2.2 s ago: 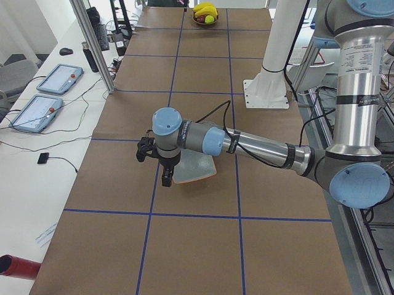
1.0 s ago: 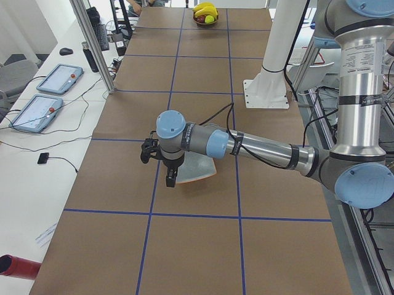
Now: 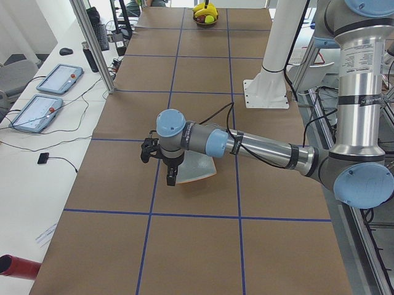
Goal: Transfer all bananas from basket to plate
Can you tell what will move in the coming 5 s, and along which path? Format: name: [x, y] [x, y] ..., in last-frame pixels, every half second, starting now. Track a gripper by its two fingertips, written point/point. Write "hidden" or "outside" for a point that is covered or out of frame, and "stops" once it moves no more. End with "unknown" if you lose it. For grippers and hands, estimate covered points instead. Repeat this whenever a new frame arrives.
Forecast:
yellow banana: [206, 11] [206, 11] [206, 11] [206, 11] [206, 11] [205, 12] [204, 13] [204, 13] [203, 13] [202, 12] [196, 10]
robot's right gripper: [205, 10]/[205, 5] [204, 12]/[204, 5] [204, 13]/[204, 6] [205, 17]/[205, 10] [206, 17]/[205, 11] [204, 17]/[203, 12] [204, 16]/[202, 11] [204, 16]/[203, 11] [204, 17]/[202, 12] [202, 16]/[201, 12] [200, 9]/[198, 6]

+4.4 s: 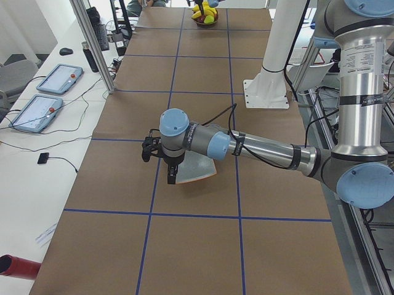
yellow banana: [203, 13] [197, 11] [191, 9] [185, 16] [180, 31] [175, 45] [180, 54] [185, 63] [188, 67] [190, 66] [192, 65]
robot's left gripper: [172, 181]/[175, 161] [173, 181]/[175, 161] [172, 181]/[175, 161] [166, 172]/[170, 153] [154, 145]/[157, 127] [159, 116]/[162, 99] [167, 94]/[169, 78] [170, 85]/[173, 69] [179, 79]/[182, 63] [187, 79]/[191, 63] [191, 77]/[197, 61]
robot's right gripper: [203, 16]/[201, 13] [200, 11]/[199, 7] [195, 8]/[194, 4] [183, 16]/[183, 13] [175, 34]/[176, 32] [174, 43]/[175, 42] [176, 54]/[177, 54] [183, 63]/[183, 64] [185, 64]/[185, 66] [187, 61]/[186, 64] [190, 61]/[189, 64]

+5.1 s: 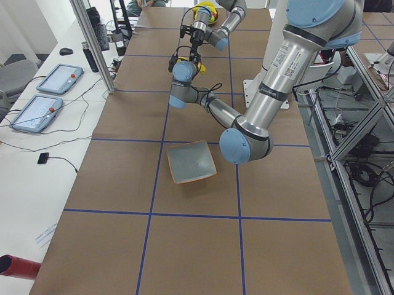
yellow banana: [193, 65] [195, 66] [197, 66] [197, 66] [197, 68] [196, 71] [192, 97] [189, 118] [185, 139] [184, 153] [186, 162]
robot's left gripper: [192, 77]/[198, 61] [197, 76]/[203, 60] [198, 74]/[204, 61] [200, 73]/[205, 61] [202, 70]/[205, 63] [202, 74]/[204, 67] [201, 102]/[201, 94] [195, 129]/[193, 121] [193, 147]/[191, 139] [195, 157]/[193, 150] [197, 165]/[194, 158]
robot's right gripper: [190, 61]/[189, 64] [193, 60]/[192, 64] [194, 61]/[193, 64] [195, 61]/[194, 64] [196, 60]/[195, 64] [198, 51]/[195, 59] [193, 50]/[191, 56] [182, 47]/[181, 48] [178, 46]/[178, 47] stops

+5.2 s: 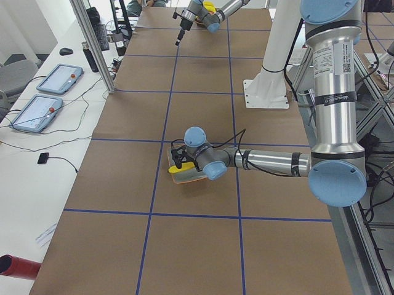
robot's left gripper: [197, 167]/[194, 160] [197, 168]/[195, 162] [198, 169]/[194, 158] [194, 162]/[189, 146] [181, 163]/[179, 144] [167, 183]/[168, 163] [164, 193]/[168, 173] stops
robot's right gripper: [176, 46]/[177, 45] [176, 46]/[177, 45] [176, 46]/[177, 45] [176, 45]/[177, 44] [177, 33]/[178, 32] [182, 24]/[182, 21] [191, 15]/[191, 11] [198, 10]/[198, 6] [198, 3]/outside [202, 1]/outside [206, 4]/outside

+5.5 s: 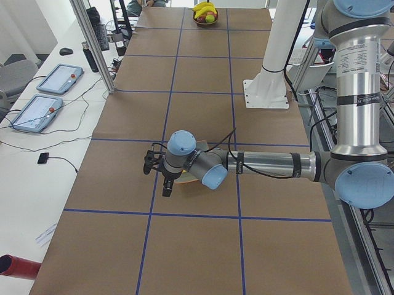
yellow banana: [203, 6] [203, 6] [203, 6] [203, 6] [203, 6] [202, 4] [200, 3] hidden hidden hidden [156, 7]
robot's left gripper: [165, 193]/[168, 173] [165, 193]/[168, 173] [164, 193]/[168, 173] [164, 192]/[168, 173] [164, 193]/[168, 173] [164, 193]/[168, 173] [165, 192]/[168, 172] [165, 191]/[168, 172] [161, 187]/[165, 168] [148, 167]/[151, 149] [143, 148]/[145, 131]
robot's right gripper: [208, 5]/[207, 1] [208, 5]/[207, 2] [209, 6]/[207, 3] [209, 7]/[208, 4] [209, 7]/[208, 5] [209, 7]/[208, 6] [206, 5]/[205, 4] outside outside outside [162, 6]/[163, 6]

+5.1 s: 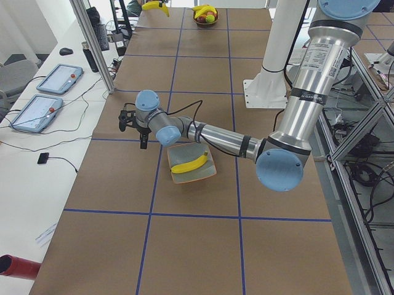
yellow banana: [156, 7] [156, 26] [159, 41] [168, 50] [177, 58] [183, 64] [183, 65] [184, 65] [184, 70] [185, 83] [186, 94]
robot's left gripper: [143, 146]/[145, 129] [146, 135]/[146, 119] [148, 119]/[147, 103] [153, 101]/[153, 85] [162, 83]/[161, 66] [172, 74]/[170, 58] [179, 72]/[178, 56] [181, 71]/[180, 57] [181, 67]/[181, 60] [181, 70]/[180, 63] [184, 101]/[182, 95]
robot's right gripper: [161, 9]/[162, 8] [157, 28]/[159, 27] [162, 43]/[164, 44] [174, 52]/[175, 54] [183, 61]/[184, 63] [186, 63]/[186, 66] [186, 64]/[186, 67] [187, 64]/[186, 66] [187, 63]/[187, 66] [190, 52]/[189, 60] [183, 48]/[183, 53]

